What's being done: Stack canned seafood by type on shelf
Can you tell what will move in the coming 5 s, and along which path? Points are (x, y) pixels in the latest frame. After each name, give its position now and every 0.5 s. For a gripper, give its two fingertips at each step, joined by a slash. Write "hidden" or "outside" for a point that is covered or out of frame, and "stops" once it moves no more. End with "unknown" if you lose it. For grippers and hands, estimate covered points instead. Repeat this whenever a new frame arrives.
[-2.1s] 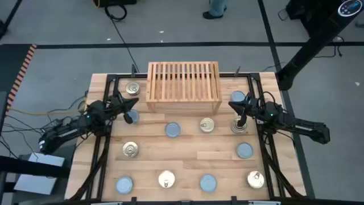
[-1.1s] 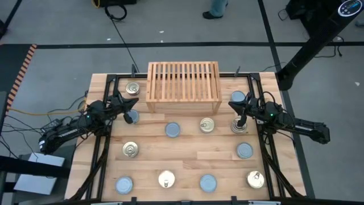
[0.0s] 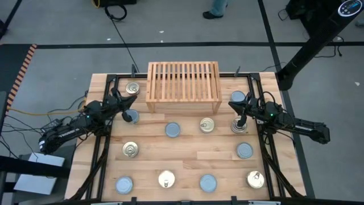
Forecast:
robot's left gripper: (137, 96)/(137, 97) (139, 101)/(139, 101) (135, 108)/(135, 108) (137, 89)/(137, 90) (140, 97)/(140, 97) (167, 117)/(167, 117) (195, 132)/(195, 132) (202, 133)/(202, 133) (205, 130)/(205, 130) stops

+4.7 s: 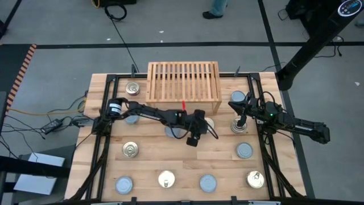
blue-labelled can with silver pull-tab lid: (207, 125) (207, 125) (206, 125) (202, 130) (201, 141) (204, 155) (202, 156) (201, 155) (201, 152) (202, 152) (201, 149)
robot's left gripper: (205, 129)/(204, 132) (205, 129)/(204, 132) (204, 132)/(203, 133) (200, 138)/(200, 138) (202, 145)/(202, 145) (204, 156)/(204, 156) (203, 156)/(203, 156) (203, 152)/(203, 152) (203, 149)/(203, 150) (203, 148)/(203, 150) (204, 142)/(203, 145)

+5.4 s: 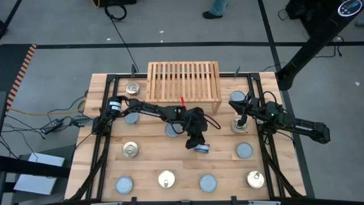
robot's left gripper: (204, 142)/(204, 144) (205, 136)/(205, 139) (206, 139)/(205, 140) (190, 138)/(190, 138) (177, 134)/(177, 134) (177, 132)/(177, 132) (177, 133)/(177, 133) (176, 137)/(176, 137) stops
robot's right gripper: (228, 102)/(229, 101) (229, 102)/(229, 101) (229, 102)/(229, 101) (228, 103)/(228, 103) (224, 108)/(224, 108) (217, 120)/(217, 120) (207, 137)/(207, 136) (204, 144)/(204, 140) (201, 150)/(203, 139) (203, 152)/(205, 138) (203, 153)/(205, 140)

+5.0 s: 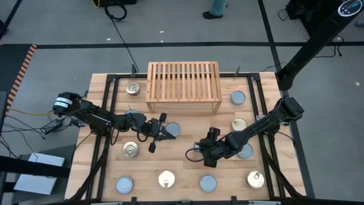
blue-labelled can with silver pull-tab lid: (201, 147) (201, 147) (201, 146) (199, 144) (202, 120) (204, 92) (203, 70) (207, 68) hidden hidden hidden
robot's right gripper: (203, 153)/(205, 140) (204, 153)/(205, 143) (203, 151)/(204, 143) (202, 150)/(203, 142) (203, 133)/(204, 124) (207, 96)/(210, 88) (205, 75)/(207, 67) (210, 73)/(212, 65) (210, 73)/(212, 64) (208, 77)/(210, 66) (205, 71)/(207, 63)

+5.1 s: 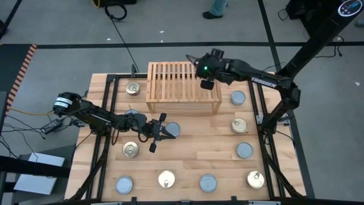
robot's right gripper: (205, 69)/(207, 63) (207, 68)/(207, 67) (211, 70)/(211, 69) (213, 66)/(213, 66) (213, 63)/(213, 63) (212, 63)/(213, 63) (208, 66)/(208, 66) (207, 65)/(207, 64) (208, 65)/(208, 64) (207, 67)/(207, 66) (199, 94)/(199, 94)

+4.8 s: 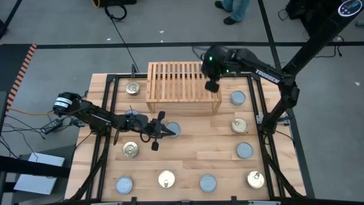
robot's left gripper: (176, 134)/(175, 135) (175, 135)/(175, 136) (174, 136)/(174, 137) (160, 137)/(160, 137) (139, 125)/(139, 125) (134, 121)/(134, 122) (135, 120)/(137, 124) (135, 120)/(136, 122) (141, 129)/(141, 129) (152, 146)/(152, 146) (154, 143)/(154, 145)
robot's right gripper: (207, 79)/(207, 79) (195, 114)/(195, 114) (201, 126)/(201, 126) (201, 138)/(201, 138) (202, 142)/(202, 142) stops

